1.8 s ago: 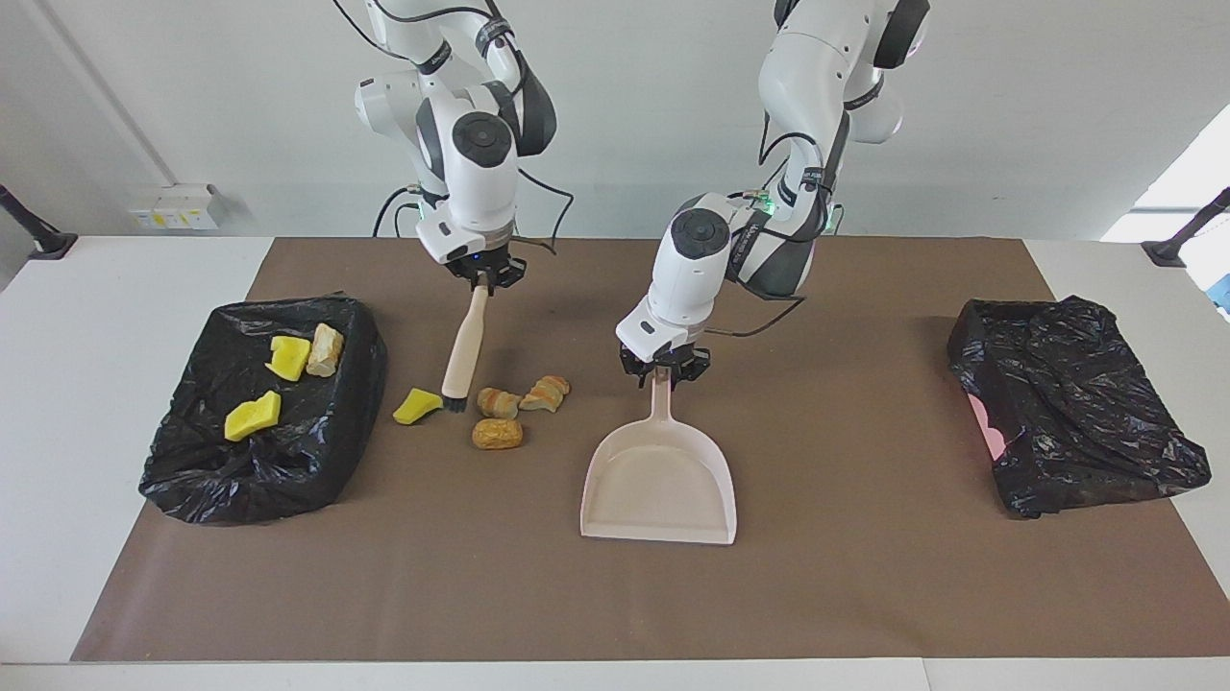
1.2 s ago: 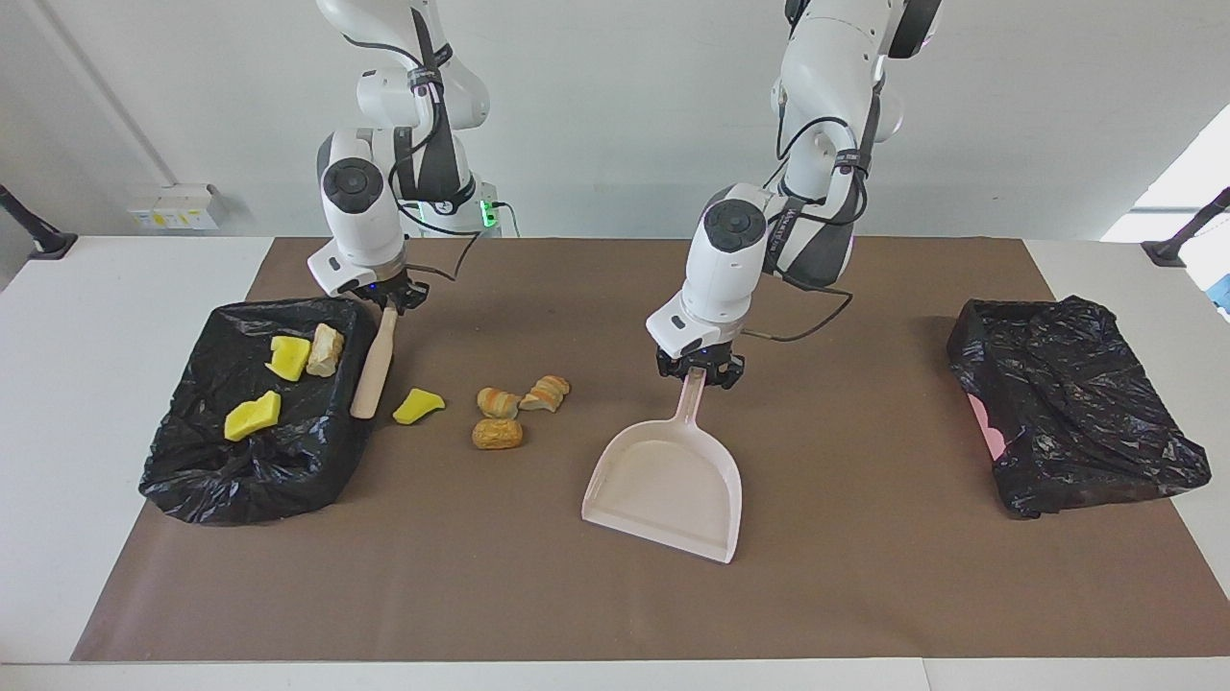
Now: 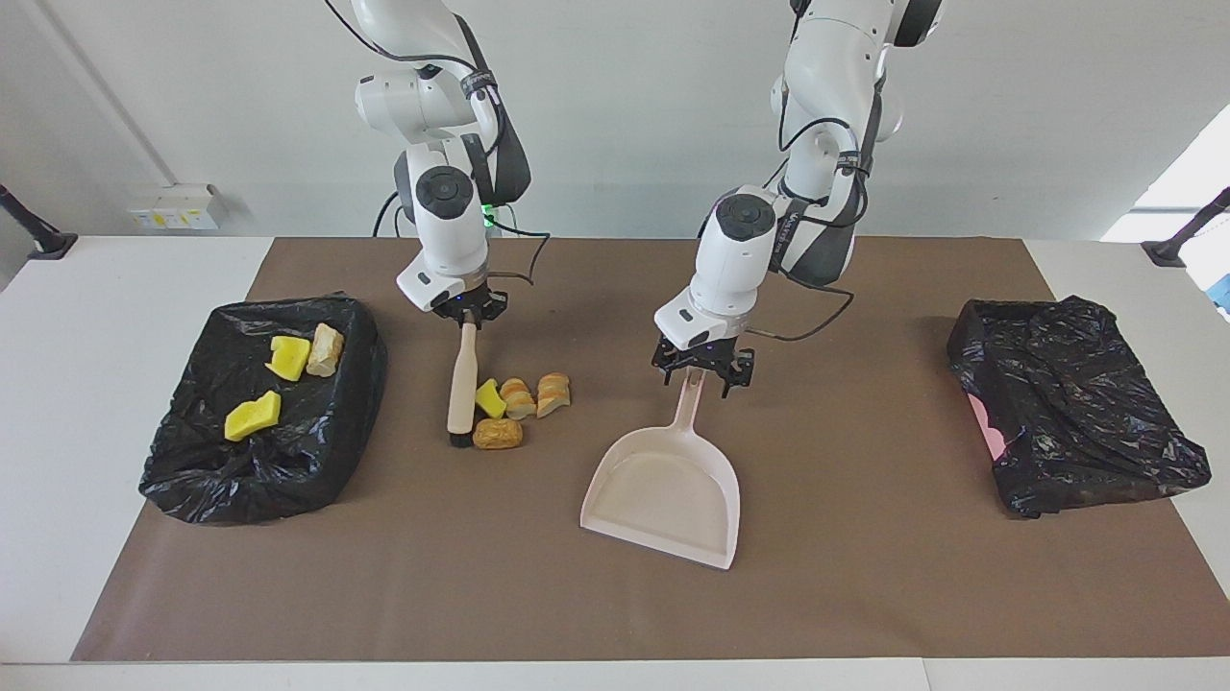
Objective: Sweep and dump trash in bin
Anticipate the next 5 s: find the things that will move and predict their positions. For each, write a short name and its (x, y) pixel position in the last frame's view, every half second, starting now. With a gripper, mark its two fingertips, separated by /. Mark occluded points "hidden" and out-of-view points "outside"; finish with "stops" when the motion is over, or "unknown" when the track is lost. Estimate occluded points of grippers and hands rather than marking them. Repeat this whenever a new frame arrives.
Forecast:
beige hand brush: (463, 382) (458, 384) (457, 384) (464, 384) (479, 381) (508, 377) (576, 379) (635, 372) (631, 357) (586, 348) (583, 322)
pale pink dustpan: (663, 488) (667, 489) (671, 493) (700, 445) (691, 402) (676, 399) (676, 397) (676, 397) (678, 398) (680, 407) (715, 418)
yellow and green sponge piece: (488, 397) (486, 399) (486, 399) (491, 399) (503, 399) (530, 395) (600, 401) (657, 405) (659, 404) (650, 412) (690, 424)
small croissant: (517, 399) (517, 399) (517, 399) (519, 399) (530, 399) (557, 397) (624, 395) (676, 395) (684, 396) (681, 404) (719, 413)
small croissant: (553, 393) (553, 393) (553, 393) (554, 393) (561, 391) (585, 388) (641, 376) (677, 367) (677, 367) (673, 376) (702, 387)
golden brown bread roll: (498, 434) (498, 434) (498, 434) (499, 433) (507, 432) (533, 433) (599, 445) (653, 448) (670, 445) (680, 455) (730, 468)
robot's left gripper: (669, 381)/(720, 393) (681, 394)/(704, 400) (698, 399)/(715, 405) (777, 373)/(790, 386) (772, 354)/(781, 368) (758, 354)/(766, 368) (758, 353)/(766, 367) (758, 353)/(766, 367) (755, 347)/(764, 360) (748, 346)/(758, 359) (763, 353)/(776, 365)
robot's right gripper: (464, 325)/(478, 326) (457, 328)/(471, 329) (458, 327)/(472, 328) (465, 326)/(478, 327) (482, 326)/(496, 327) (516, 321)/(530, 323) (588, 326)/(602, 328) (638, 317)/(651, 317) (629, 299)/(643, 297) (570, 301)/(585, 299) (561, 256)/(576, 256)

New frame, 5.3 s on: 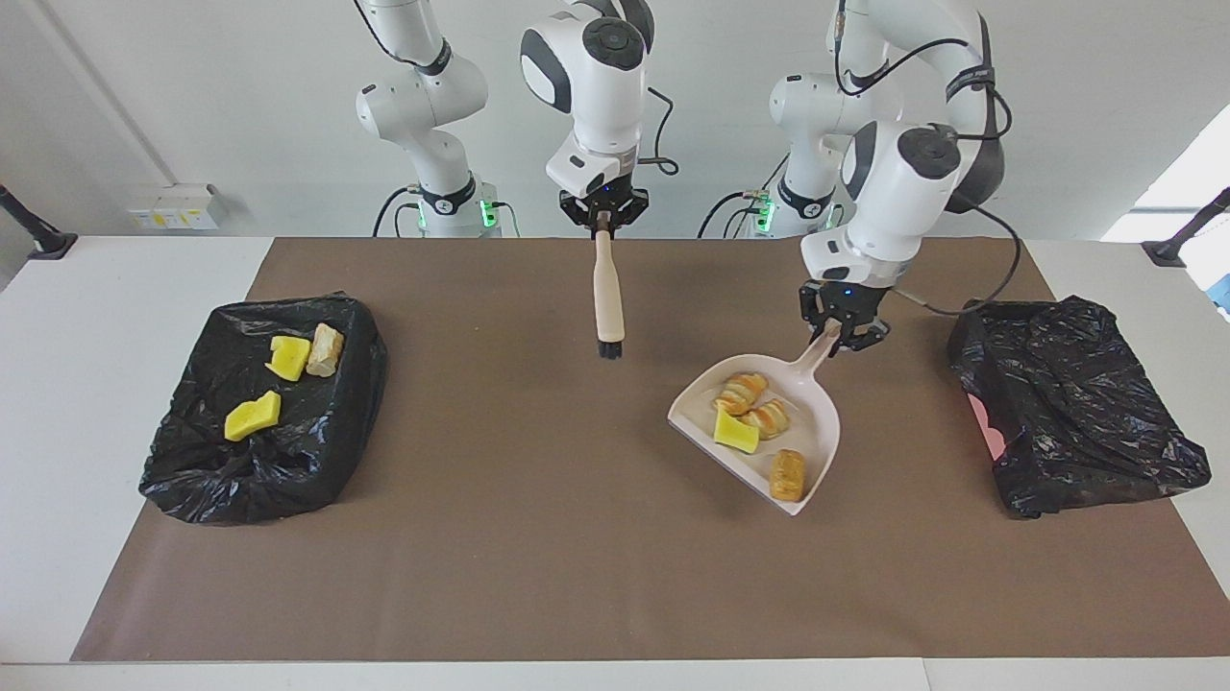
beige hand brush: (607, 292) (651, 290) (658, 288) (656, 288) (650, 286) stops
pale pink dustpan: (761, 422) (924, 414) (1087, 385) (1127, 347) (1123, 321) (1124, 327) (1149, 331) (1151, 335) (1089, 369) (974, 419) (832, 463)
yellow and green sponge piece: (736, 430) (900, 433) (1064, 410) (1100, 364) (1086, 348) (1049, 363) (1032, 373) (1031, 375) hidden (1032, 374) (1032, 374)
small croissant: (765, 417) (920, 407) (1069, 379) (1116, 343) (1110, 323) (1077, 338) (1069, 354) (1069, 364) hidden (1070, 367) (1070, 367)
small croissant: (742, 392) (879, 388) (1025, 369) (1070, 328) (1067, 310) (1044, 325) (1047, 335) (1057, 342) hidden (1065, 342) (1065, 342)
golden brown bread roll: (786, 474) (977, 465) (1153, 431) (1180, 385) (1150, 359) (1107, 373) (1077, 393) (1070, 399) hidden (1070, 399) (1070, 399)
robot's left gripper: (819, 341)/(836, 352) (934, 316)/(955, 323) (1062, 291)/(1084, 295) (1130, 256)/(1153, 261) (1178, 231)/(1201, 238) (1209, 237)/outside outside outside (1173, 275)/(1198, 286) (999, 319)/(1023, 328) (829, 353)/(850, 357)
robot's right gripper: (597, 237)/(611, 237) (645, 238)/(659, 238) (649, 243)/(661, 243) (645, 245)/(658, 245) (637, 247)/(659, 247) (622, 235)/(668, 236) (590, 227)/(642, 225) (543, 231)/(600, 224) (469, 243)/(531, 239) (385, 252)/(449, 243) (297, 249)/(365, 251)

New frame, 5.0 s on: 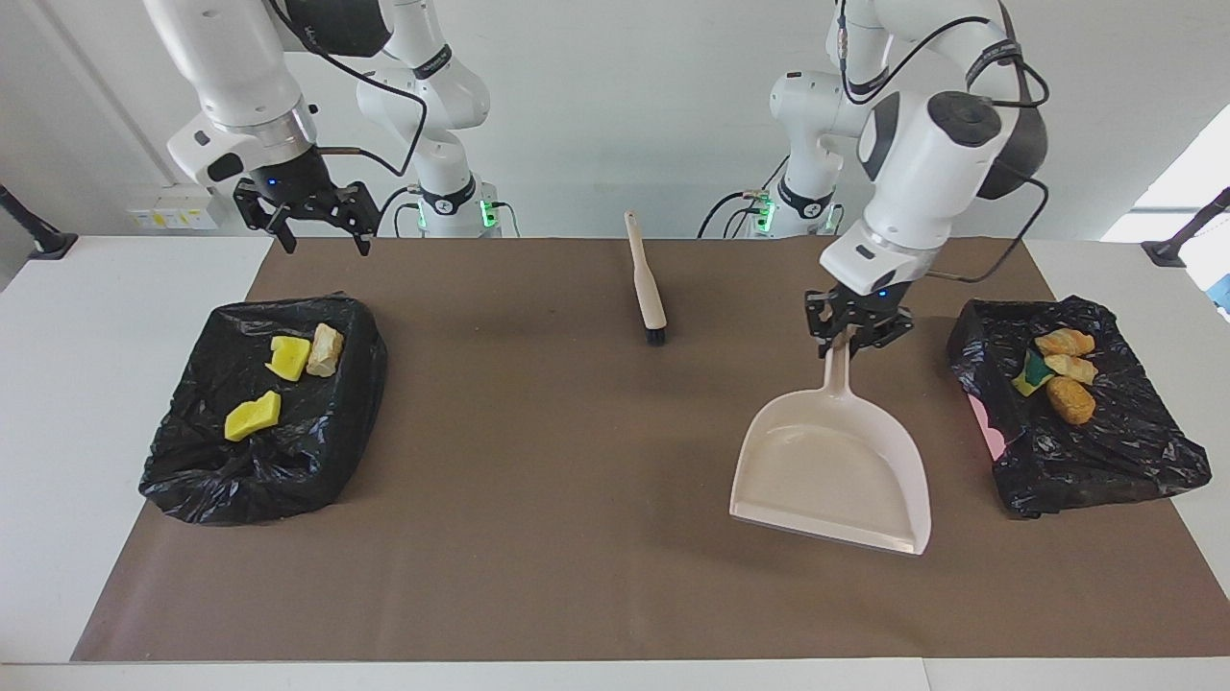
pale pink dustpan: (832, 463) (705, 486) (655, 472) stops
robot's left gripper: (829, 353)/(850, 357) (687, 389)/(706, 391) (649, 378)/(667, 379) (632, 380)/(649, 380) (632, 389)/(681, 384) (715, 391)/(767, 382) (798, 350)/(851, 348) (856, 324)/(911, 323) (919, 305)/(975, 306) (969, 277)/(1032, 280) (976, 246)/(1044, 247)
robot's right gripper: (297, 249)/(365, 251) (262, 248)/(327, 252) (262, 254)/(328, 261) (258, 268)/(325, 274) stops

